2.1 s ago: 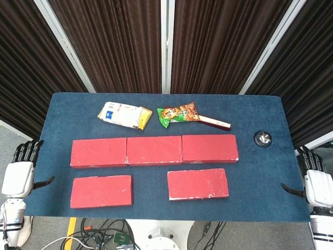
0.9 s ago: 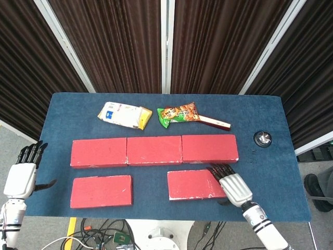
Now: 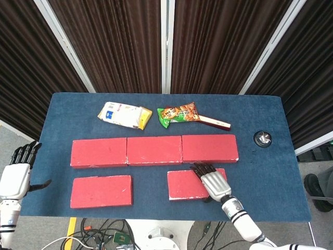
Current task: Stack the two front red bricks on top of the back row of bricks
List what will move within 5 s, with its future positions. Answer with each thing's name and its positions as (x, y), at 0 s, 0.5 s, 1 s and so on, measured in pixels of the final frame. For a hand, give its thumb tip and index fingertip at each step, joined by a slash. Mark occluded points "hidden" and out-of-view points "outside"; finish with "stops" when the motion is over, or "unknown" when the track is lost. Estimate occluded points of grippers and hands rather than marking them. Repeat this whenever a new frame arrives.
scuffed red brick: (198, 184) (197, 184) (197, 183) (193, 173) (185, 151) (176, 144) (176, 146) stops
right robot hand: (203, 201)/(190, 167) (201, 202)/(188, 169) (201, 199)/(189, 166) (198, 190)/(185, 154) (189, 168)/(175, 133) (179, 158)/(168, 126) (178, 161)/(169, 129) stops

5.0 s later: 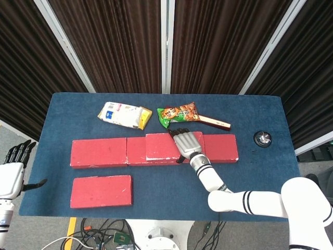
left robot hand: (47, 180)/(35, 142) (47, 179)/(36, 142) (47, 179)/(36, 142) (47, 180)/(36, 143) (47, 180)/(36, 143) (47, 181)/(36, 144) (49, 184)/(40, 146) (71, 196)/(70, 159) (89, 208)/(93, 171) (98, 208)/(105, 172) (100, 209)/(107, 173)
right robot hand: (176, 161)/(168, 129) (176, 161)/(167, 129) (176, 161)/(167, 129) (176, 161)/(168, 129) (176, 161)/(168, 129) (176, 162)/(166, 130) (174, 161)/(166, 128) (187, 153)/(181, 113) (203, 149)/(202, 107) (207, 149)/(206, 107) (207, 149)/(206, 108)

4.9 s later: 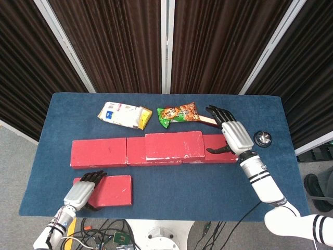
red brick: (101, 192) (101, 192) (101, 191) (102, 191) (101, 189) (94, 171) (99, 154) (110, 149) (112, 148) stops
left robot hand: (100, 209)/(107, 173) (101, 208)/(108, 173) (101, 208)/(107, 173) (101, 207)/(107, 173) (100, 206)/(105, 170) (92, 188)/(98, 151) (97, 170)/(104, 136) (107, 164)/(114, 132) (110, 164)/(117, 131) (112, 164)/(119, 132) (113, 163)/(120, 131)
right robot hand: (207, 149)/(206, 108) (207, 149)/(207, 108) (207, 149)/(207, 108) (208, 148)/(208, 108) (209, 147)/(211, 107) (212, 146)/(215, 105) (214, 146)/(217, 104) (215, 146)/(218, 105) (217, 147)/(220, 105) stops

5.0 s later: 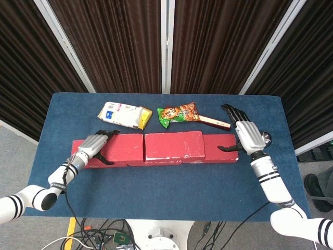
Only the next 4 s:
left robot hand: (113, 163)/(120, 131) (114, 162)/(121, 131) (115, 162)/(122, 131) (116, 162)/(123, 131) (116, 163)/(123, 132) (116, 164)/(124, 132) (114, 163)/(122, 130) (105, 156)/(110, 120) (58, 173)/(49, 136)
right robot hand: (218, 147)/(222, 106) (219, 147)/(223, 106) (219, 146)/(223, 106) (219, 147)/(223, 107) (219, 147)/(223, 107) (219, 147)/(223, 107) (220, 146)/(224, 106) (229, 149)/(234, 108) (259, 172)/(268, 133)

